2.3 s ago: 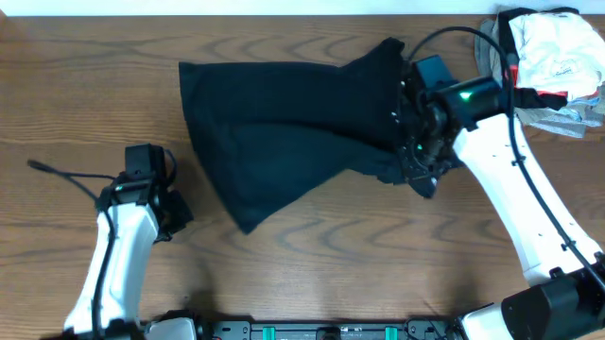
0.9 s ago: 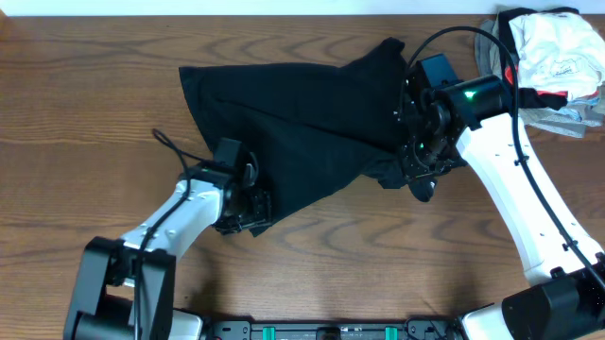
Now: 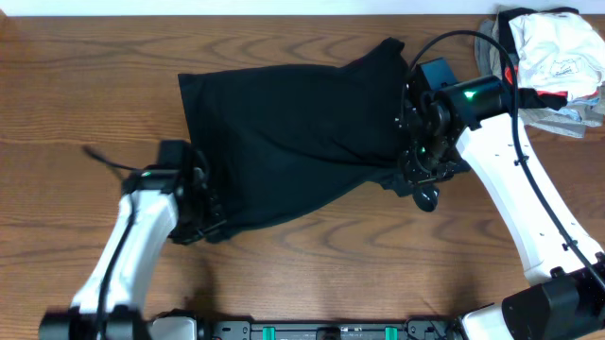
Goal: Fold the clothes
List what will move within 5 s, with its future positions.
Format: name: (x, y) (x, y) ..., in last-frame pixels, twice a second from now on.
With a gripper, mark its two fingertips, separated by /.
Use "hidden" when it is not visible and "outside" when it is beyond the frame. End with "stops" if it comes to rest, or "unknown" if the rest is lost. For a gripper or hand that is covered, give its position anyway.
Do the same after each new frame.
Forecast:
black t-shirt: (302, 138) (302, 145) (291, 159) stops
robot's left gripper: (217, 229)/(218, 229) (176, 225)/(177, 224) (142, 218)/(143, 217) (119, 228)/(152, 197) (121, 229)/(155, 198) (143, 208)/(180, 184) (178, 200)/(218, 185) (184, 204)/(223, 189) stops
robot's right gripper: (415, 180)/(420, 179) (414, 219)/(416, 218) (398, 242)/(409, 241) (375, 206)/(405, 203) (404, 166)/(421, 168) (396, 157)/(413, 158) (404, 160)/(404, 160) (390, 138)/(390, 138) (345, 162)/(354, 159) (397, 143)/(421, 141) (417, 135)/(441, 134)

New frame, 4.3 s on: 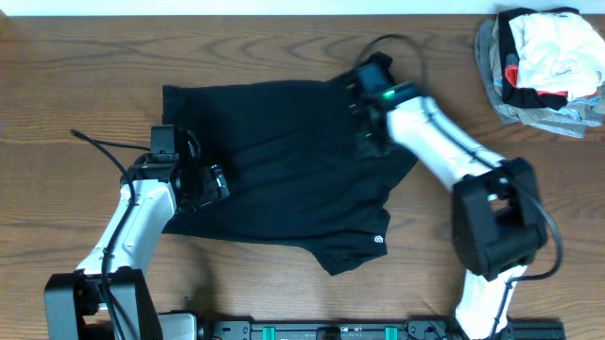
robot's right gripper: (364, 156)/(382, 151) (417, 134)/(443, 134) (412, 149)/(431, 148) (412, 145)/(412, 145) (358, 129)/(358, 129) (303, 179)/(307, 176) (326, 161)/(349, 148) (334, 167)/(353, 149) (341, 169)/(345, 163) (369, 159)/(369, 159) (431, 151)/(432, 151)

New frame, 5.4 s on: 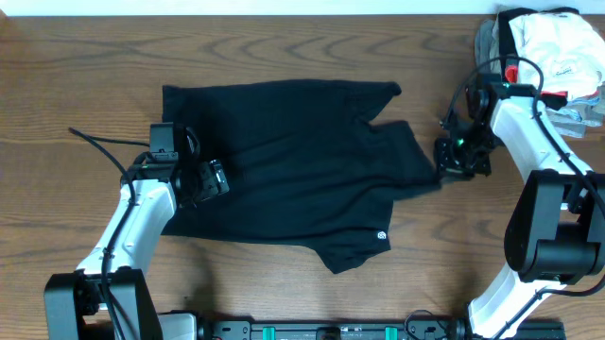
black t-shirt: (292, 166) (292, 166) (292, 166) (294, 165) (304, 160) (315, 155) stops
robot's left gripper: (184, 196)/(222, 182) (184, 195)/(222, 181) (184, 195)/(222, 181) (184, 195)/(222, 181) (184, 195)/(222, 181) (183, 188)/(222, 176) (173, 153)/(215, 145) (148, 206)/(192, 185) (162, 261)/(183, 223) (173, 238)/(177, 201) (176, 222)/(179, 203)
robot's right gripper: (438, 180)/(443, 180) (425, 137)/(447, 138) (392, 128)/(392, 128) (399, 129)/(399, 129) (436, 129)/(450, 132) (434, 109)/(466, 112) (408, 110)/(438, 106) (392, 141)/(420, 139) (403, 219)/(438, 234) (387, 212)/(422, 233) (390, 220)/(418, 235)

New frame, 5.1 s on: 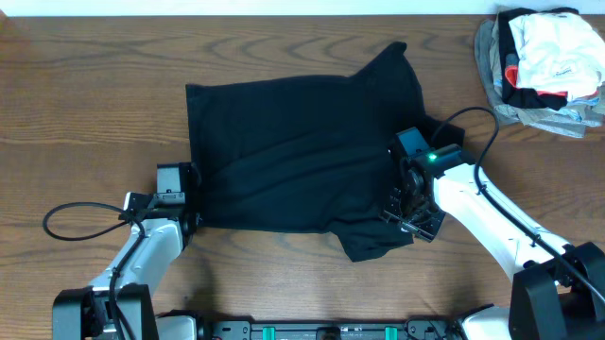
black t-shirt: (318, 155) (318, 155) (318, 155) (317, 161) (316, 168) (315, 160) (314, 145) stops
robot's left gripper: (178, 215)/(179, 209) (192, 224)/(192, 223) (194, 229)/(194, 228) (195, 245)/(196, 244) (190, 255)/(190, 254) (187, 232)/(188, 231) (177, 206)/(178, 205) (179, 187)/(180, 186) (178, 175)/(179, 174) (167, 193)/(187, 156) (157, 182)/(192, 153)
robot's right gripper: (390, 221)/(416, 235) (388, 222)/(412, 235) (388, 238)/(409, 251) (405, 244)/(405, 244) (434, 245)/(434, 245) (445, 193)/(445, 193) (432, 154)/(432, 154) (432, 146)/(432, 146) (431, 144)/(431, 144) (416, 134)/(441, 146) (418, 114)/(460, 121)

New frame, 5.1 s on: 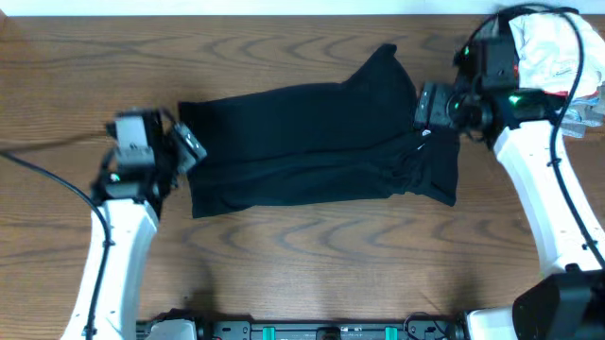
robot's left gripper: (150, 170)/(189, 142) (148, 102)/(187, 75) (177, 101)/(192, 70) (188, 111)/(197, 81) (191, 112)/(196, 96) (193, 109)/(194, 108) (196, 114)/(196, 113) (196, 114)/(196, 113) (196, 114)/(196, 113) (195, 114)/(195, 113) (184, 119)/(184, 119)
robot's right gripper: (420, 102)/(463, 109) (409, 55)/(456, 60) (385, 48)/(421, 57) (371, 54)/(405, 61) (374, 58)/(408, 64) (374, 51)/(406, 58) (363, 56)/(388, 66) (357, 78)/(376, 87) (364, 84)/(366, 85) (377, 81)/(377, 81) (384, 81)/(384, 81)

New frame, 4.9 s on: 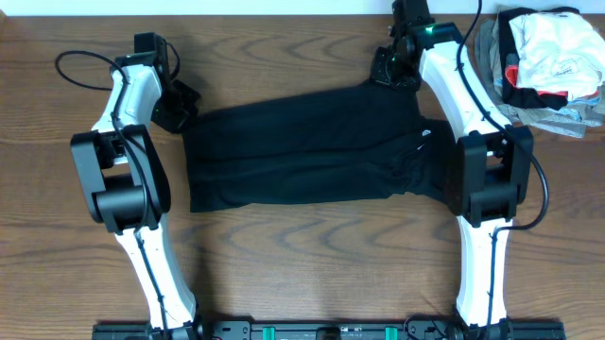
black t-shirt: (319, 148) (318, 152) (321, 160) (324, 163) stops
robot's left gripper: (189, 121)/(190, 121) (170, 109)/(171, 108) (172, 138)/(172, 137) (173, 154)/(174, 154) (168, 171)/(180, 163) (168, 155)/(195, 141) (180, 175)/(207, 166) (185, 179)/(210, 169) (183, 169)/(206, 162) (188, 185)/(211, 180) (220, 182)/(227, 180)
robot's right gripper: (383, 81)/(383, 81) (393, 92)/(393, 92) (405, 121)/(405, 121) (419, 141)/(419, 141) (418, 147)/(435, 147) (406, 150)/(426, 149) (379, 140)/(411, 135) (408, 86)/(458, 77) (437, 79)/(493, 71) stops

